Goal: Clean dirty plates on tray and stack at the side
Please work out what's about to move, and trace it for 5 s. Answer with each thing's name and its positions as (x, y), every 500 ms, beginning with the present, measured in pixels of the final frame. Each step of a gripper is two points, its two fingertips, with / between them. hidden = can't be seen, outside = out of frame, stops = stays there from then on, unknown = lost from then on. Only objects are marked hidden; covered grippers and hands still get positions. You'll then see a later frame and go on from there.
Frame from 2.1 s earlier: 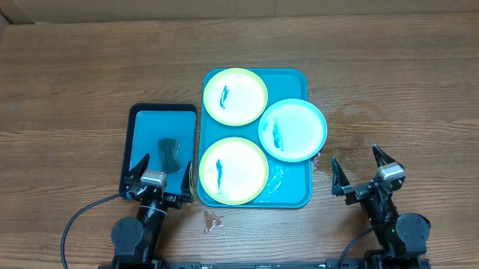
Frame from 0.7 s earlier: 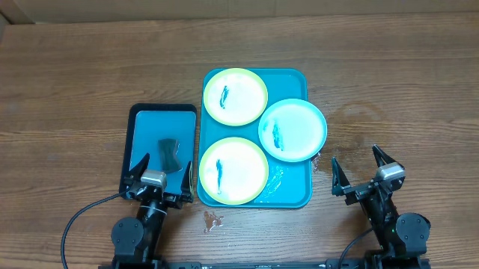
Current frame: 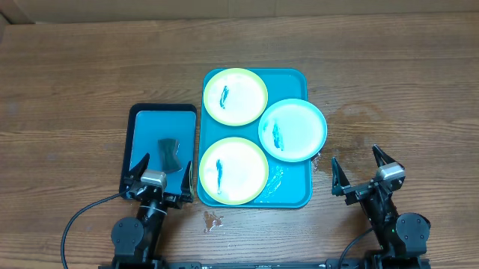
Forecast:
robot's left gripper: (150, 155)/(188, 162) (159, 151)/(197, 164) (153, 145)/(195, 161) (158, 144)/(197, 148) (156, 152)/(195, 153) (139, 166)/(179, 154) (142, 168)/(179, 157) (168, 167)/(170, 167) (154, 169)/(181, 162) (168, 155)/(172, 154) (170, 158)/(170, 158)
robot's right gripper: (334, 159)/(373, 147) (327, 163)/(363, 145) (338, 151)/(374, 136) (317, 126)/(347, 127) (267, 170)/(290, 166) (267, 176)/(278, 174) (273, 170)/(276, 169) stops

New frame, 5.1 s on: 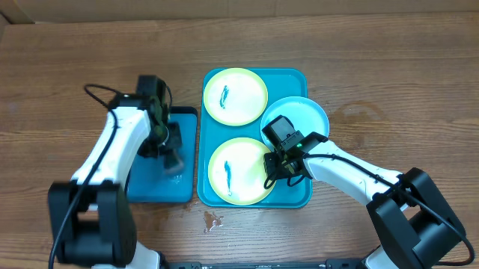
dark sponge: (172, 159) (171, 158) (170, 157) (184, 160) (208, 166) (233, 171) (244, 172) (247, 169) (250, 166) (240, 175) (210, 169)
robot's left gripper: (168, 150)/(168, 150) (164, 146)/(164, 146) (166, 168)/(167, 168) (206, 139)/(207, 139) (230, 163)/(230, 163) (227, 163)/(228, 163) (246, 181)/(247, 181) (208, 167)/(208, 167) (249, 156)/(250, 156) (240, 177)/(241, 177) (210, 166)/(210, 166)

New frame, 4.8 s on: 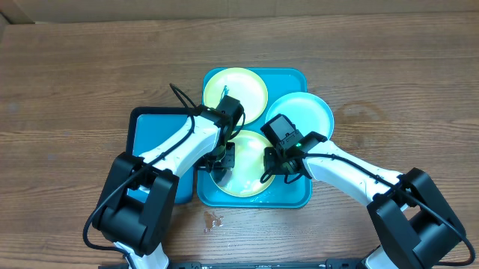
yellow plate: (243, 164) (243, 164) (244, 165) (235, 157) (179, 122) (157, 130) (150, 131) (156, 125) (158, 119) (151, 126) (158, 123)
dark sponge: (221, 173) (195, 164) (169, 173) (167, 176) (166, 175) hidden hidden hidden hidden hidden hidden
robot's left gripper: (212, 168)/(212, 168) (188, 154)/(188, 154) (158, 170)/(164, 167) (134, 155)/(168, 142) (110, 145)/(155, 125) (107, 156)/(153, 137) (99, 149)/(147, 129) (75, 148)/(126, 124) stops
robot's right gripper: (278, 164)/(278, 164) (278, 165)/(278, 165) (279, 164)/(279, 164) (275, 146)/(275, 146) (206, 111)/(207, 110) (191, 123)/(191, 123) (192, 128)/(192, 128) (194, 127)/(194, 127) (194, 123)/(194, 123) (189, 126)/(190, 126) (190, 125)/(190, 125)

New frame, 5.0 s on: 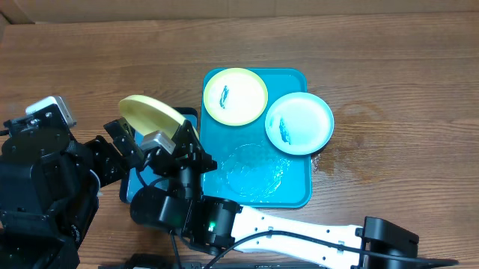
yellow plate: (158, 123) (158, 117) (233, 107) (344, 96) (368, 137) (361, 137) (353, 137) stops
light blue plate: (299, 123) (299, 123) (299, 123) (299, 123) (299, 123) (299, 124) (298, 124) (278, 140) (268, 151) stops
robot's left gripper: (75, 148)/(125, 124) (75, 148)/(125, 124) (75, 149)/(125, 125) (74, 149)/(126, 126) (74, 149)/(126, 126) (76, 148)/(128, 125) (86, 147)/(140, 133) (112, 141)/(161, 131) (132, 150)/(171, 139) (154, 174)/(178, 167) (171, 176)/(171, 176)
robot's right gripper: (190, 125)/(190, 125) (198, 119)/(198, 119) (234, 98)/(234, 97) (409, 126)/(410, 126) (379, 165)/(381, 166) (336, 117)/(357, 126) (330, 129)/(330, 130) (318, 139)/(318, 139) (295, 151)/(306, 152) (300, 146)/(318, 147) (303, 149)/(320, 150)

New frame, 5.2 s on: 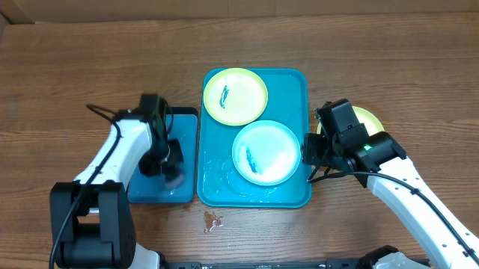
dark sponge: (172, 175) (176, 166) (177, 148) (206, 132) (246, 143) (263, 158) (252, 148) (262, 141) (251, 147) (248, 154) (250, 161)
robot's left gripper: (170, 168)/(170, 168) (177, 159)/(177, 158) (174, 167)/(175, 167) (205, 116)/(206, 116) (246, 137)/(247, 137) (260, 158)/(260, 158) (235, 148)/(235, 148) (272, 140)/(272, 140) (244, 149)/(244, 149) (237, 150)/(238, 150) (270, 170)/(271, 170)
robot's right gripper: (303, 149)/(320, 150) (303, 149)/(320, 150) (303, 149)/(320, 150) (297, 139)/(318, 141) (298, 150)/(298, 150) (297, 153)/(297, 153) (297, 154)/(297, 154) (298, 155)/(298, 155) stops

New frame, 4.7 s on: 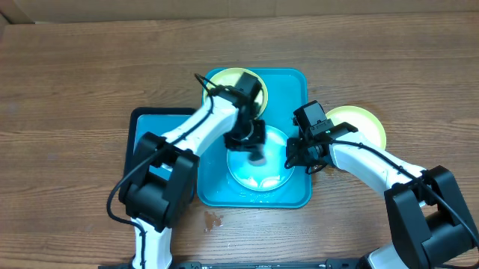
light blue plate: (260, 158) (261, 158) (261, 158) (261, 158) (266, 161) (219, 118) (166, 137) (167, 135) (168, 132) (168, 132) (188, 114)
dark sponge: (256, 154) (246, 166) (222, 161) (187, 153) (170, 173) (168, 169) (168, 169) hidden hidden hidden (168, 169)
robot's left gripper: (259, 151)/(259, 151) (259, 173)/(259, 173) (220, 148)/(220, 148) (160, 139)/(160, 139) (155, 168)/(173, 161) (126, 138)/(167, 122) (104, 150)/(151, 134) stops
robot's right gripper: (295, 157)/(295, 157) (295, 157)/(295, 157) (295, 158)/(295, 158) (295, 158)/(295, 158) (300, 162)/(300, 162) (252, 109)/(253, 109) (205, 126)/(205, 126) (207, 133)/(207, 133) (208, 132)/(208, 132) (208, 132)/(208, 132) (220, 115)/(220, 115)

